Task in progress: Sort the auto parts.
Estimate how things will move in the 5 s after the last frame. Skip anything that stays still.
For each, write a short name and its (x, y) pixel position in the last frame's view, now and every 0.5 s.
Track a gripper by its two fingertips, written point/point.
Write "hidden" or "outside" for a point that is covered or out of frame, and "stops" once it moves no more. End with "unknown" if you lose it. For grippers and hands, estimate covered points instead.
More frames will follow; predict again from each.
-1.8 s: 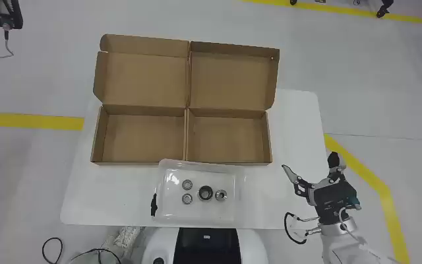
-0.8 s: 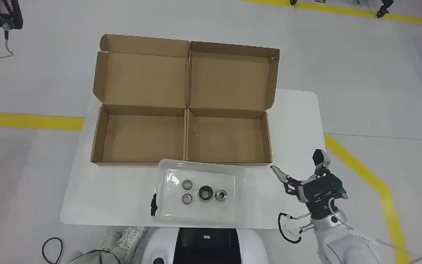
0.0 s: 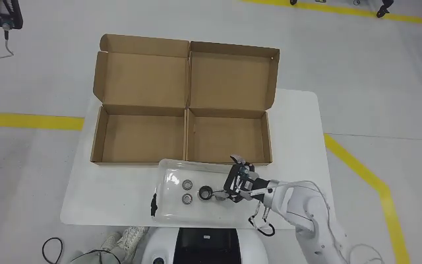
large dark cylindrical bearing: (205, 193) (205, 193) (205, 193) hidden hidden hidden hidden (191, 185) (182, 172) (169, 147) (163, 126)
robot's right gripper: (213, 198)/(231, 156) (210, 197)/(226, 155) (207, 203)/(221, 159) (197, 214)/(206, 171) (200, 212)/(207, 175) (200, 213)/(206, 179) (200, 202)/(202, 188) (190, 196)/(192, 182) (179, 186)/(182, 169) (161, 161)/(165, 141) (154, 139)/(161, 115)

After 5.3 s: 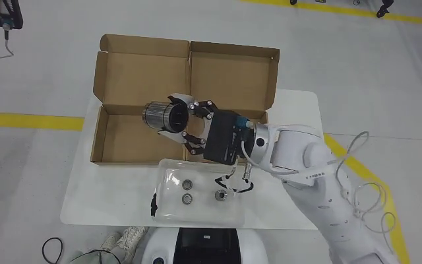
large dark cylindrical bearing: (165, 117) (168, 127) (172, 139) (190, 134) (202, 132) (204, 133) hidden hidden hidden hidden (208, 137)
robot's right gripper: (159, 134)/(166, 109) (163, 145)/(169, 119) (166, 154)/(172, 132) (179, 146)/(186, 129) (196, 136)/(203, 125) (199, 138)/(206, 129) (200, 139)/(207, 130) (196, 144)/(211, 126) (185, 146)/(208, 115) (183, 164)/(205, 122) (191, 199)/(204, 152)

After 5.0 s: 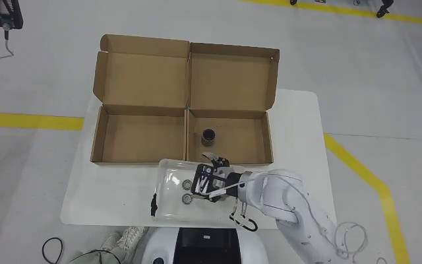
silver metal cylinder: hidden (221, 195) (221, 195) (221, 195) hidden hidden hidden (164, 166) (167, 144) (193, 133) (231, 128)
robot's right gripper: (192, 201)/(205, 154) (206, 225)/(211, 181) (213, 218)/(220, 182) (216, 212)/(221, 183) (219, 199)/(220, 193) (207, 197)/(208, 190) (174, 189)/(174, 181) (154, 174)/(155, 166) (152, 149)/(155, 139) (175, 139)/(178, 130) (215, 130)/(219, 121)

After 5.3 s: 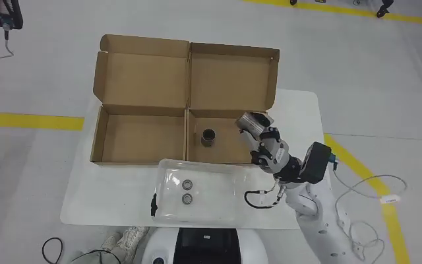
silver metal cylinder: (251, 126) (260, 135) (241, 134) (223, 127) hidden hidden hidden hidden (224, 143) stops
robot's right gripper: (243, 131)/(247, 123) (258, 143)/(262, 134) (239, 142)/(243, 134) (214, 130)/(219, 124) (221, 142)/(225, 138) (220, 144)/(224, 141) (220, 146)/(224, 143) (215, 147)/(227, 138) (211, 144)/(225, 132) (193, 163)/(207, 139) (186, 202)/(192, 177)

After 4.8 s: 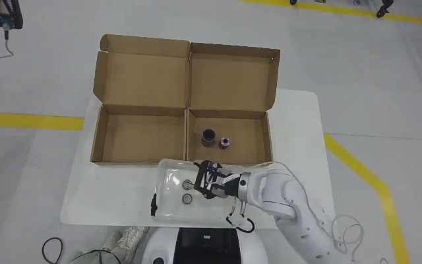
small silver roller bearing: (187, 185) (187, 185) (187, 185) hidden hidden hidden hidden hidden (177, 167) (172, 145) (168, 131)
robot's right gripper: (187, 191)/(194, 166) (186, 201)/(191, 181) (186, 201)/(191, 182) (186, 198)/(192, 178) (185, 195)/(190, 177) (183, 195)/(187, 178) (183, 187)/(184, 183) (177, 184)/(178, 181) (176, 172)/(177, 168) (168, 149)/(169, 145) (157, 141)/(159, 135)

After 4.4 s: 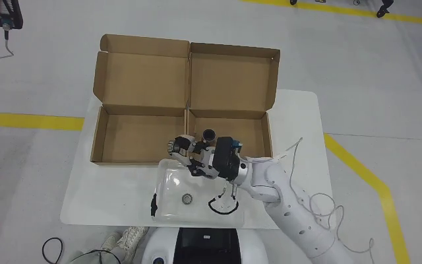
small silver roller bearing: (173, 147) (169, 134) (174, 126) (192, 126) (202, 125) (176, 123) (160, 122) hidden hidden hidden hidden
robot's right gripper: (171, 154)/(173, 149) (154, 143)/(156, 137) (181, 132)/(183, 126) (209, 132)/(211, 126) (200, 132)/(202, 127) (164, 124)/(166, 120) (155, 128)/(157, 125) (154, 143)/(155, 140) (155, 144)/(157, 139) (151, 144)/(157, 132) (136, 147)/(142, 132)

